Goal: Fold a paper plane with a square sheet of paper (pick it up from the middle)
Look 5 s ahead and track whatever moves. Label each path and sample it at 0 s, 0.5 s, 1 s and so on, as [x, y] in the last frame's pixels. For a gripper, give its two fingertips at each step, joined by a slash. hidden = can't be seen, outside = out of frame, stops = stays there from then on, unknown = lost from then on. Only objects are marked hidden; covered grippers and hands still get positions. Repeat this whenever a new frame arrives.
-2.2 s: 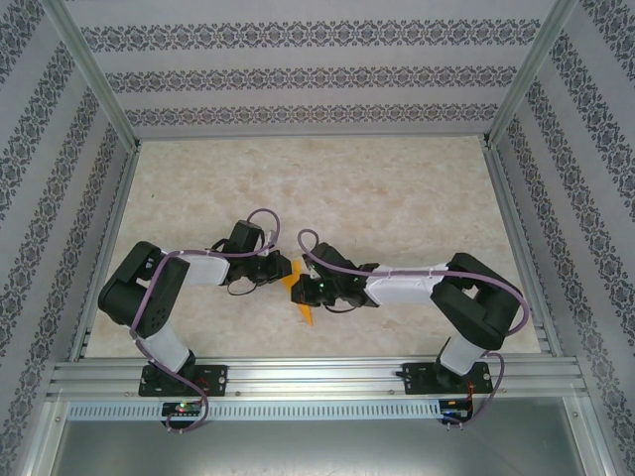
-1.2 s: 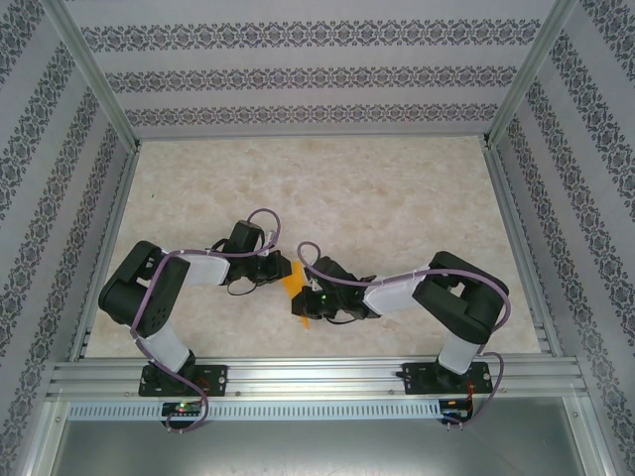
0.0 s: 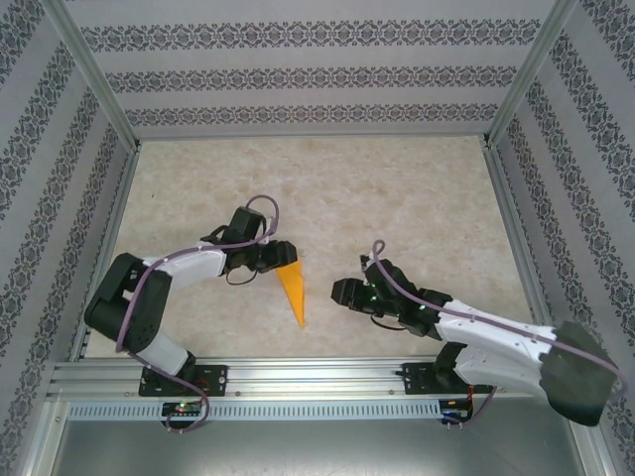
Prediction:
robot's left gripper: [283, 264]/[296, 259] [263, 265]/[292, 262] [268, 273]/[304, 273] [268, 278]/[303, 278] [277, 282]/[293, 281] [272, 282]/[273, 282] stops
robot's right gripper: [331, 293]/[341, 296] [349, 269]/[375, 280] [346, 282]/[375, 292] [340, 285]/[369, 294] [338, 286]/[368, 295] [316, 286]/[339, 290] [297, 291]/[312, 294] [287, 293]/[298, 295] [284, 295]/[295, 297] [283, 301]/[293, 302] [289, 302]/[295, 302]

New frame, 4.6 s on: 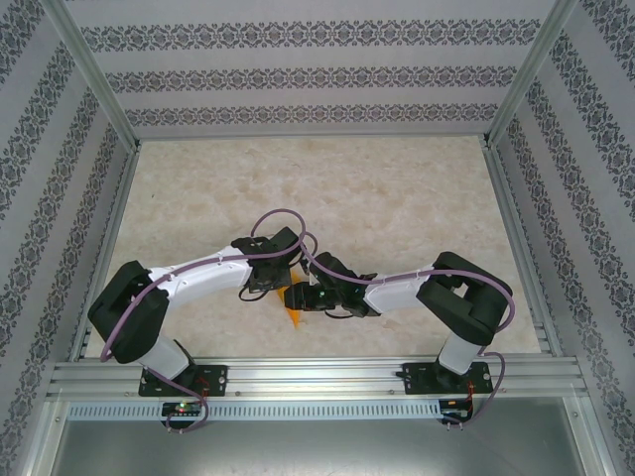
orange paper plane: [291, 291] [292, 289] [295, 284] [307, 274] [320, 264] [322, 262] [318, 258] [321, 254] stops
robot's left gripper: [272, 281]/[273, 280] [272, 281]/[273, 280] [273, 278]/[281, 277] [249, 265]/[268, 258] [238, 274]/[256, 265] [240, 274]/[258, 265] [242, 275]/[260, 266] [237, 271]/[258, 263] [197, 256]/[234, 243] [149, 254]/[184, 239] [170, 230]/[205, 222]
robot's right gripper: [284, 302]/[294, 302] [289, 302]/[295, 302] [295, 298]/[295, 298] [326, 263]/[328, 263] [324, 272]/[331, 271] [321, 275]/[333, 274] [320, 271]/[330, 272] [313, 262]/[335, 262] [389, 215]/[426, 224] [426, 227]/[461, 232] [419, 221]/[453, 223]

